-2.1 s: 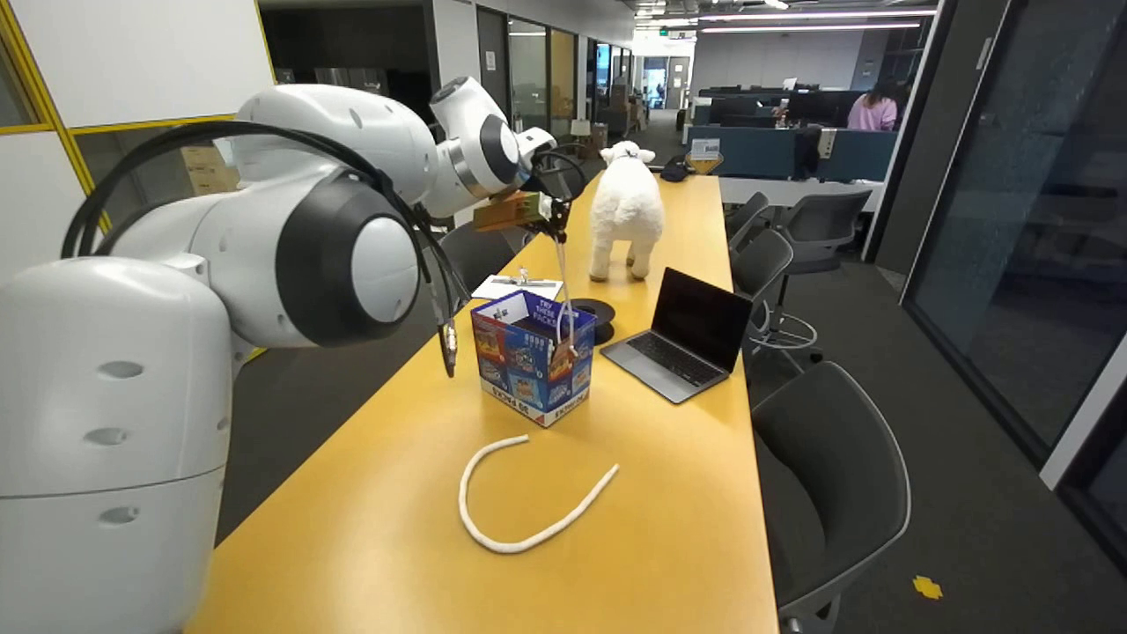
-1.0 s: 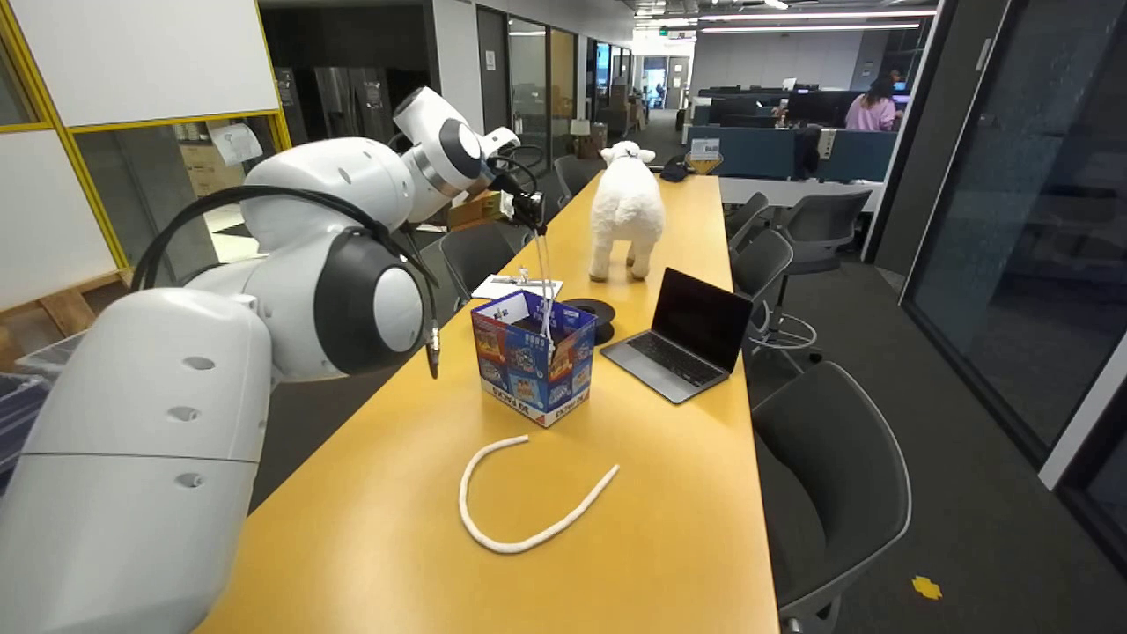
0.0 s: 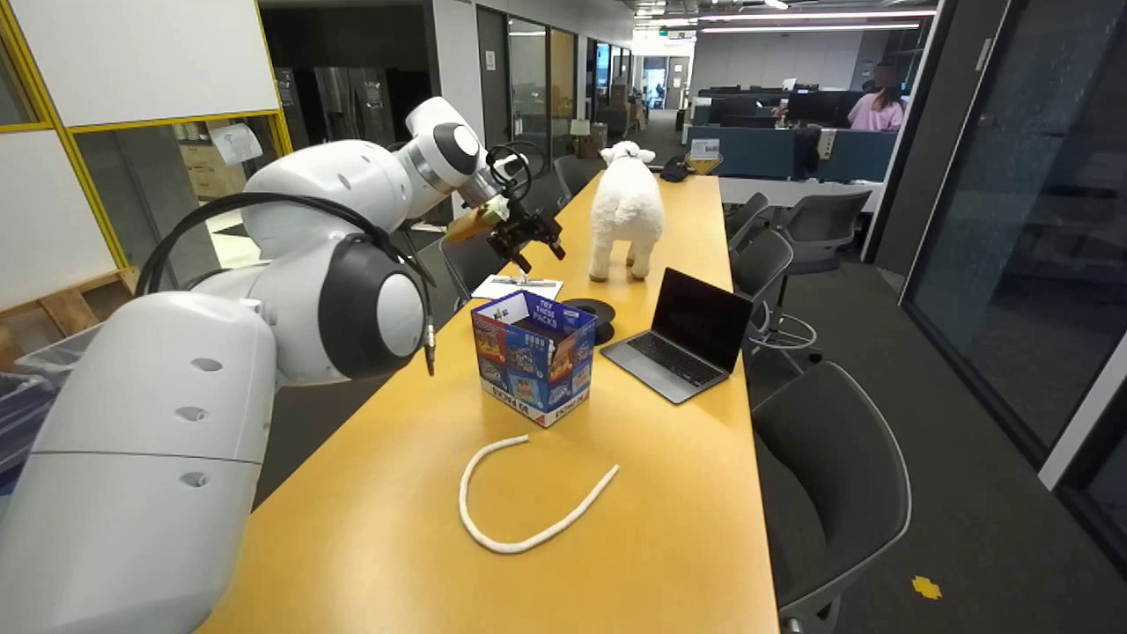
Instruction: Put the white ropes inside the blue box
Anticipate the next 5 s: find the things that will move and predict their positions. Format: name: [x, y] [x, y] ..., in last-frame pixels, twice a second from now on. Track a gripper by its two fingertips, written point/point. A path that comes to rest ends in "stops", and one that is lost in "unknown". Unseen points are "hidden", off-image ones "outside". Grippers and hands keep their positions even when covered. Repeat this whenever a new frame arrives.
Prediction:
gripper: [564, 256]/[533, 269] [555, 259]/[520, 268] [546, 305]/[519, 301] [537, 379]/[526, 362] [524, 480]/[526, 450] [502, 557]/[509, 516] [463, 546]/[475, 504] [468, 553]/[480, 513] [479, 549]/[493, 511] stops

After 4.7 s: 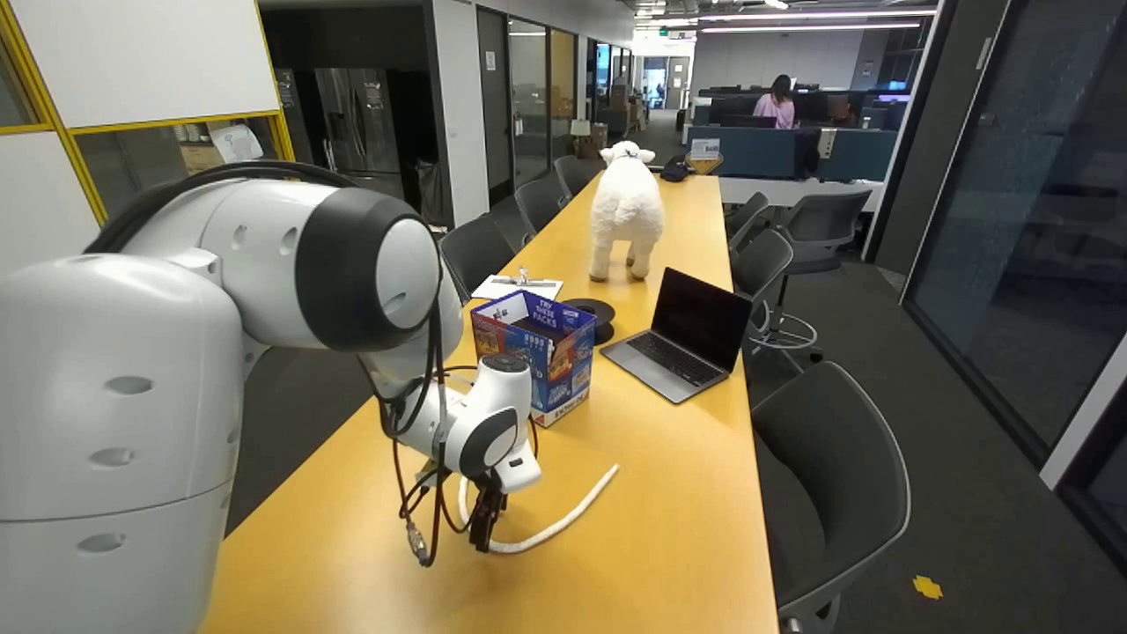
thick white rope: [523, 502] [523, 502] [523, 502] [523, 502] [526, 488] [532, 463] [537, 431] [534, 359] [531, 288] [529, 243] [527, 232]
gripper: [484, 548]/[500, 509] [484, 548]/[500, 508] [483, 552]/[498, 512] [482, 555]/[494, 522] [489, 542]/[492, 532] [493, 528]/[494, 523] [509, 424]/[510, 420] [527, 319]/[527, 315] [526, 241]/[526, 237] [518, 197]/[517, 193] [516, 195]/[515, 191]

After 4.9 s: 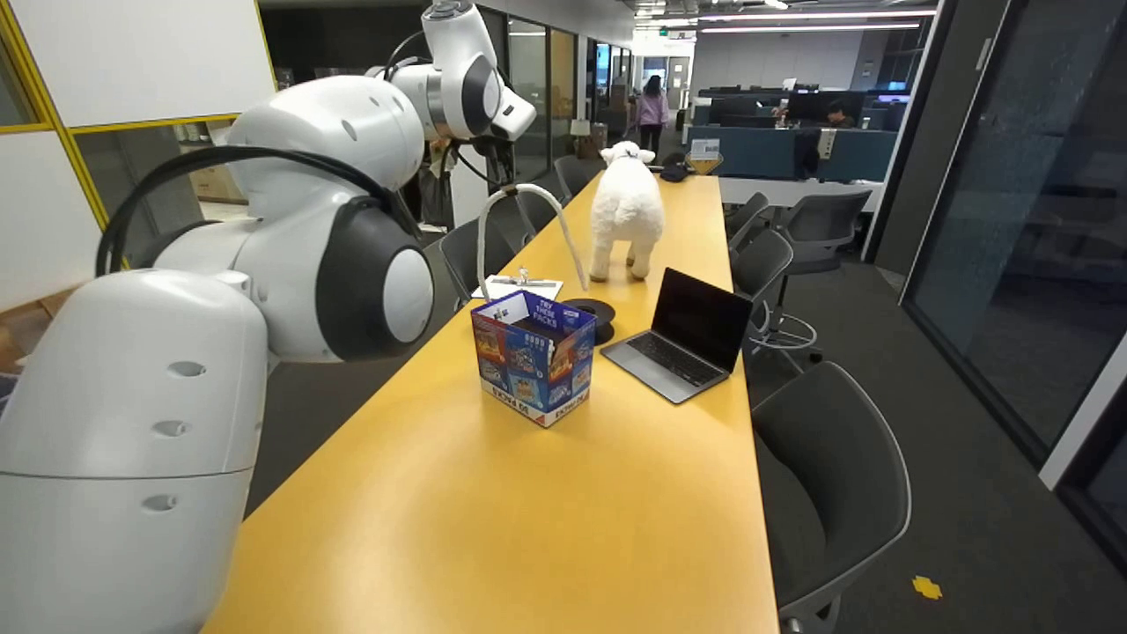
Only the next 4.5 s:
thick white rope: [527, 229] [530, 249] [515, 261] [522, 331] hidden hidden hidden hidden hidden hidden
gripper: [515, 193]/[515, 190] [515, 215]/[514, 211] [500, 226]/[499, 223] [487, 244]/[486, 235] [492, 261]/[489, 240] [505, 262]/[489, 247] [553, 266]/[519, 255] [596, 298]/[543, 288] [605, 327]/[536, 317] [544, 379]/[462, 364]

